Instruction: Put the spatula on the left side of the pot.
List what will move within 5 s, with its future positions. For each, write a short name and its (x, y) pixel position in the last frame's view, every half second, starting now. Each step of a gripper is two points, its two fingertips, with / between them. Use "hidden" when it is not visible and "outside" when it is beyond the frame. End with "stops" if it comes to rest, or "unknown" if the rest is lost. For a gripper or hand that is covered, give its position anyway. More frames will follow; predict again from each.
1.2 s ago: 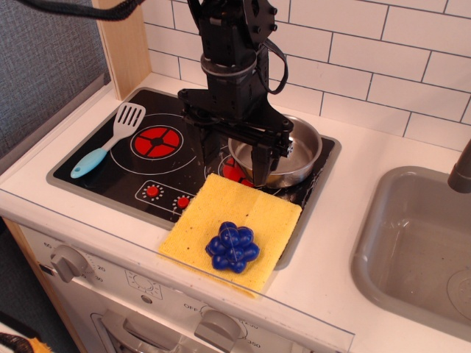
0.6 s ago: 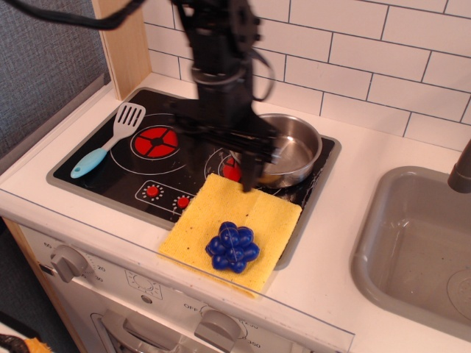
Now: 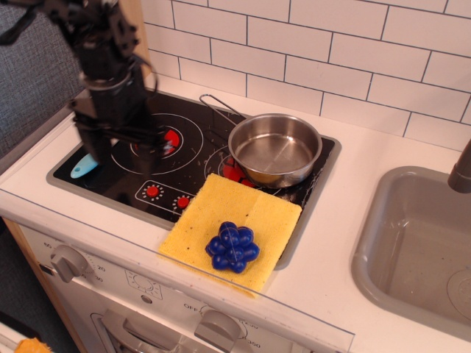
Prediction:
grey spatula with light blue handle: (112, 140) (113, 141) (116, 144) (115, 143) (113, 141) (111, 138) (125, 120) (164, 126) (194, 142) (208, 132) (213, 131)
black robot gripper: (98, 162)/(149, 175) (67, 169)/(117, 181) (52, 151)/(100, 161) (54, 146)/(96, 155) (69, 148)/(100, 158) (78, 154)/(101, 163) (99, 144)/(117, 150) (138, 148)/(157, 154) (169, 161)/(187, 168) (184, 151)/(201, 158) (180, 146)/(210, 158)

